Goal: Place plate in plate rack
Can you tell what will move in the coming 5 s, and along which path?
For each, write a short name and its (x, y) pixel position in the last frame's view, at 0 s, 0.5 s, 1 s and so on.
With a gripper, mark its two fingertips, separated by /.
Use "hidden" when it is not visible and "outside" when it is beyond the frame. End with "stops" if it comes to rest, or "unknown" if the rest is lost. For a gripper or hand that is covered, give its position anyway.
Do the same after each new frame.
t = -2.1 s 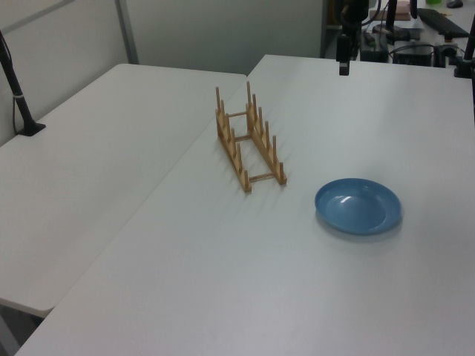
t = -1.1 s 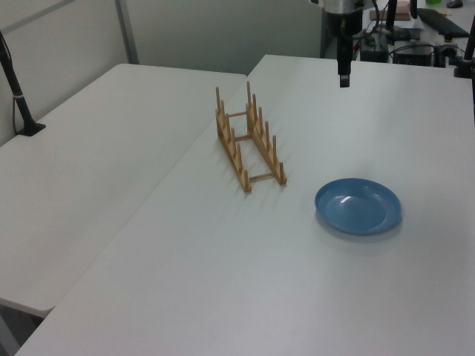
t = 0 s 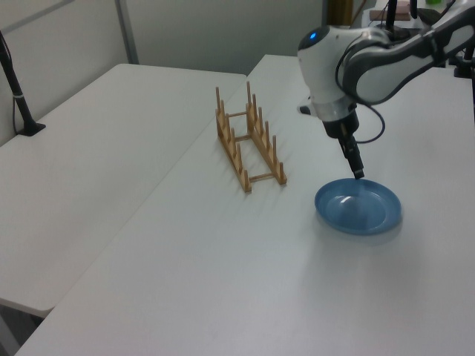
blue plate: (358, 206) (358, 206) (358, 206) (356, 205) (341, 198) (342, 199) (341, 199) (341, 199) (341, 200) (341, 198) (338, 196)
gripper: (352, 156)/(359, 175) (356, 170)/(361, 183) (352, 180)/(355, 189) (352, 181)/(353, 185) (337, 162)/(338, 164) (315, 105)/(315, 105) (335, 142)/(336, 150) (345, 162)/(347, 174) (344, 173)/(345, 183) (343, 175)/(344, 179) (335, 159)/(335, 161)

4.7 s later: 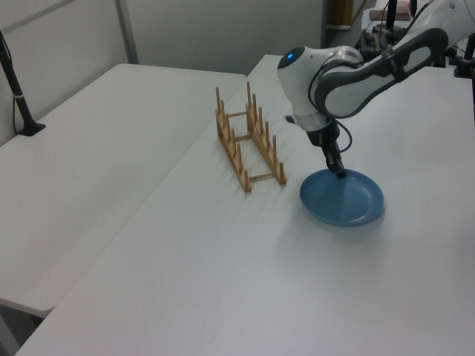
blue plate: (341, 197) (336, 195) (333, 195) (333, 195) (332, 196) (336, 196) (335, 195) (319, 172) (294, 122) (266, 83) (248, 66)
gripper: (342, 174)/(343, 177) (328, 142)/(328, 142) (325, 129)/(325, 131) (333, 141)/(332, 156) (338, 157)/(336, 172) (342, 171)/(342, 177) (342, 173)/(342, 174) (323, 144)/(323, 145) (303, 98)/(303, 99) (284, 51)/(283, 53) (273, 37)/(272, 38)

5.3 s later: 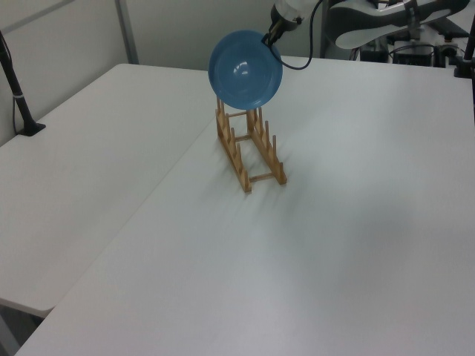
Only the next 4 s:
blue plate: (246, 70) (243, 81) (245, 94) (249, 105) (252, 111) stops
gripper: (271, 42)/(270, 43) (267, 54)/(266, 55) (267, 64)/(267, 65) (268, 69)/(266, 72) (271, 61)/(259, 83) (271, 57)/(254, 81) (295, 59)/(276, 78) (335, 54)/(321, 70) (360, 47)/(350, 62)

